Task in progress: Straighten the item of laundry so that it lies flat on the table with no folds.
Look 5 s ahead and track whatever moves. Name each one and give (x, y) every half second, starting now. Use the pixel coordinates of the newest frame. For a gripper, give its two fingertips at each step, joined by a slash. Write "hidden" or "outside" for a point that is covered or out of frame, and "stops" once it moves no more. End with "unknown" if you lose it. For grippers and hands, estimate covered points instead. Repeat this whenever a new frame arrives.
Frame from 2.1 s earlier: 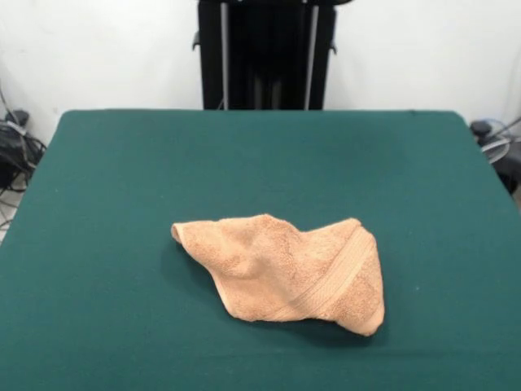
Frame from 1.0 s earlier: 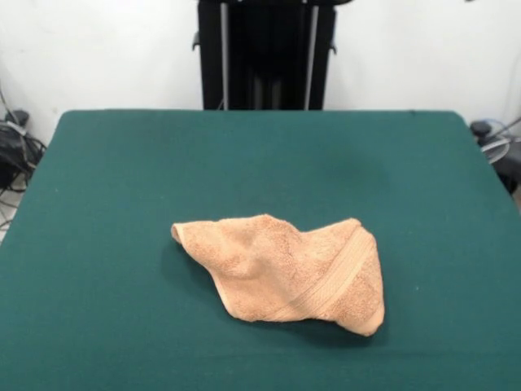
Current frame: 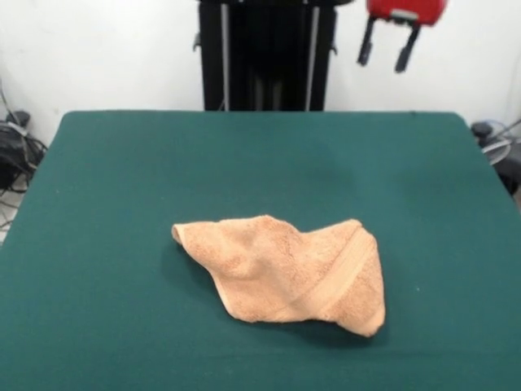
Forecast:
orange towel: (291, 271) (291, 271) (291, 271) (291, 271) (291, 271) (292, 277) (296, 291) (303, 305) (308, 318) (309, 322) (308, 323)
gripper: (392, 72)/(364, 67) (358, 105)/(332, 100) (331, 133)/(304, 126) (317, 182)/(289, 175) (304, 216)/(276, 208) (304, 255)/(274, 246) (303, 294)/(271, 285) (303, 312)/(271, 302) (305, 323)/(272, 314) (305, 328)/(270, 320) (290, 305)/(256, 300)

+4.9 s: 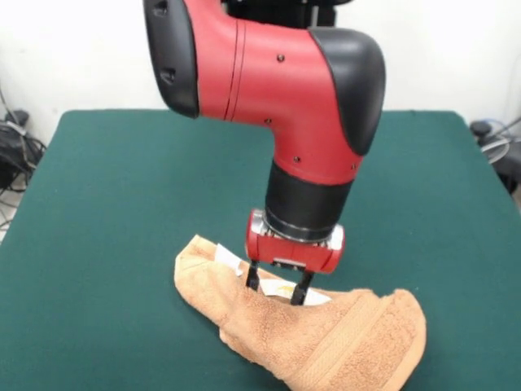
orange towel: (308, 323) (308, 323) (308, 323) (308, 323) (307, 323) (301, 324) (299, 325) (296, 326) (291, 327) (280, 331) (271, 334)
gripper: (291, 311)/(257, 305) (289, 299)/(255, 294) (289, 298)/(255, 294) (296, 302)/(263, 299) (296, 310)/(264, 306) (270, 314)/(238, 310) (262, 318)/(230, 313) (245, 322)/(212, 317) (222, 335)/(188, 331) (206, 347)/(170, 343) (191, 362)/(153, 359)

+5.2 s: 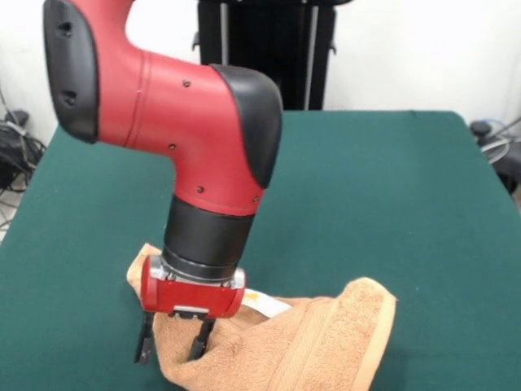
orange towel: (268, 335) (264, 336) (265, 335) (269, 333) (290, 326) (305, 318) (321, 309) (341, 298) (361, 282) (377, 261) (381, 254)
gripper: (188, 369)/(150, 367) (187, 374)/(149, 377) (190, 369)/(152, 377) (193, 366)/(156, 379) (216, 348)/(182, 366) (235, 327)/(205, 347) (255, 305)/(229, 328) (287, 271)/(268, 298) (323, 220)/(311, 247) (341, 199)/(332, 226) (343, 192)/(334, 219)

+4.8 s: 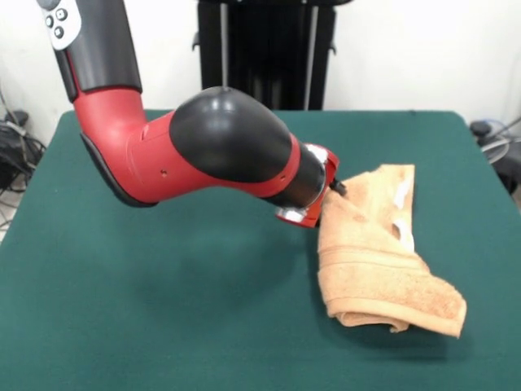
orange towel: (381, 254) (381, 253) (378, 249) (374, 247) (372, 246) (370, 245) (365, 244) (371, 248) (377, 251) (380, 253) (380, 253)
gripper: (343, 194)/(334, 221) (343, 190)/(334, 216) (337, 191)/(329, 217) (331, 192)/(323, 218) (328, 192)/(321, 218) (325, 192)/(320, 218) (313, 193)/(310, 219) (312, 198)/(309, 224) (324, 192)/(318, 219) (342, 197)/(326, 221) (341, 210)/(320, 231)

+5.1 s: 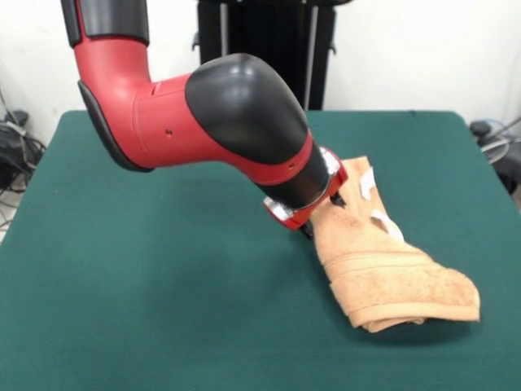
orange towel: (380, 253) (374, 254) (367, 256) (366, 256) stops
gripper: (340, 210)/(320, 232) (329, 212)/(307, 233) (311, 214)/(288, 236) (298, 222)/(272, 245) (317, 232)/(291, 256) (387, 230)/(362, 256) (448, 229)/(421, 252) (479, 247)/(448, 268) (487, 276)/(455, 294) (486, 312)/(453, 327) (473, 327)/(440, 341)

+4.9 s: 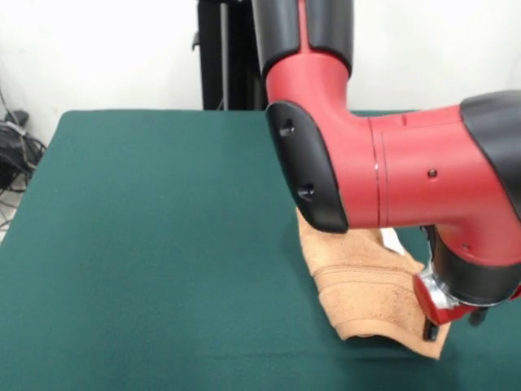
orange towel: (366, 260) (362, 261) (362, 263) (363, 263) (363, 264) (357, 264) stops
gripper: (479, 327)/(445, 340) (459, 328)/(426, 340) (447, 329)/(415, 340) (443, 326)/(412, 336) (444, 332)/(412, 338) (422, 339)/(391, 343) (418, 339)/(387, 343) (421, 340)/(390, 344) (423, 343)/(392, 347) (431, 343)/(399, 347) (437, 343)/(404, 347)

